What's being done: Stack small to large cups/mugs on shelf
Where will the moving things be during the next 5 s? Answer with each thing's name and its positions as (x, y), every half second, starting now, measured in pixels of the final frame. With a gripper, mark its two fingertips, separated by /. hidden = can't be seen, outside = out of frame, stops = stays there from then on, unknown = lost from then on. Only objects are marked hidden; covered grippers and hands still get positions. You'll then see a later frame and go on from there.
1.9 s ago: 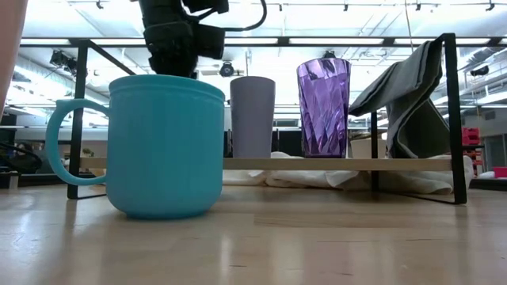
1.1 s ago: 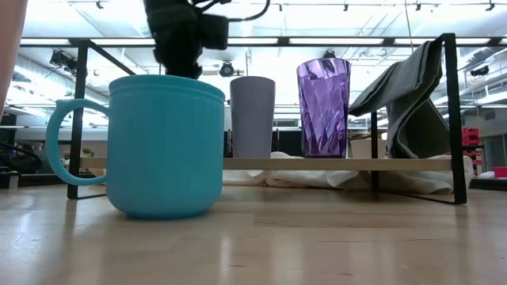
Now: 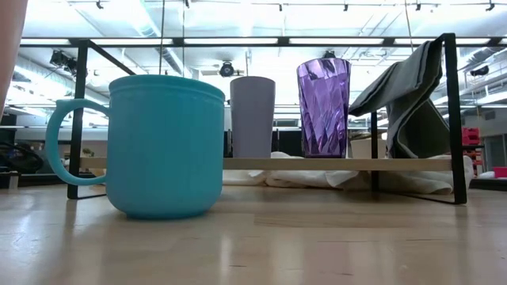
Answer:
robot's left gripper: outside outside outside outside (194, 28)/(197, 14) (187, 67)/(197, 52) (163, 105)/(169, 99) (176, 109)/(183, 99) (179, 129)/(183, 124) (170, 143)/(167, 141) (160, 136)/(160, 135)

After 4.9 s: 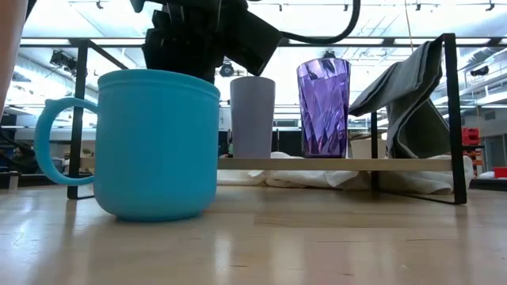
teal mug: (148, 145) (165, 127) (181, 110) (190, 101) (189, 107) (187, 112) (187, 116) stops
robot's left gripper: (166, 141)/(166, 141) (164, 93)/(163, 93) (191, 96)/(191, 96) (193, 107)/(193, 107) (184, 113)/(184, 113) (188, 115)/(188, 115) (191, 116)/(191, 116) (191, 117)/(191, 117) (190, 117)/(191, 117) (186, 116)/(187, 115) (187, 114)/(187, 113)

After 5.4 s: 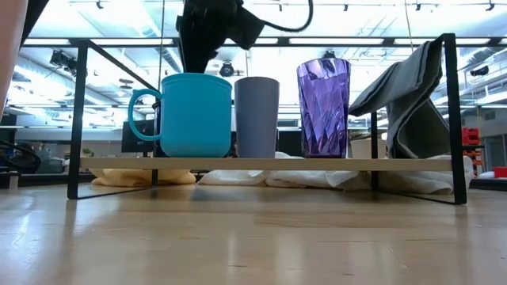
robot's left gripper: (189, 92)/(190, 89) (207, 47)/(210, 41) outside outside outside outside outside outside outside outside outside
robot's right gripper: outside outside outside outside outside outside (352, 18)/(358, 28) (346, 71)/(353, 78) (367, 106)/(374, 109) (368, 135)/(376, 136) (367, 146)/(375, 147)

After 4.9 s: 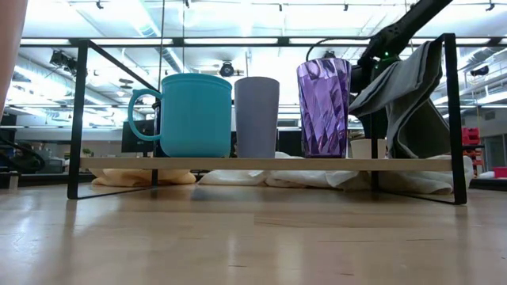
beige cup: (369, 160) (367, 160) (365, 159) (363, 147) (350, 79) (313, 6) (295, 9) (277, 6) (276, 6) (273, 6) (280, 8)
robot's right gripper: (366, 144)/(374, 146) (365, 146)/(372, 148) (366, 151)/(369, 152) (368, 143)/(368, 143) (356, 78)/(356, 78) outside (298, 13)/(298, 13) outside outside outside outside

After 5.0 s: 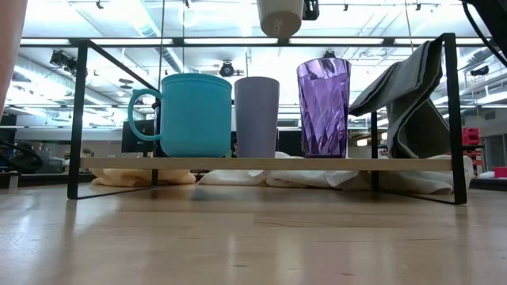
beige cup: (280, 8) (276, 9) (272, 11) (279, 21) (286, 43) (269, 74) (271, 89) (273, 99) (274, 107) stops
robot's left gripper: outside outside outside outside (305, 4)/(305, 3) (283, 51)/(283, 51) (297, 62)/(297, 62) (294, 77)/(294, 77) (299, 82)/(299, 81) (293, 85)/(306, 80) (290, 48)/(306, 37)

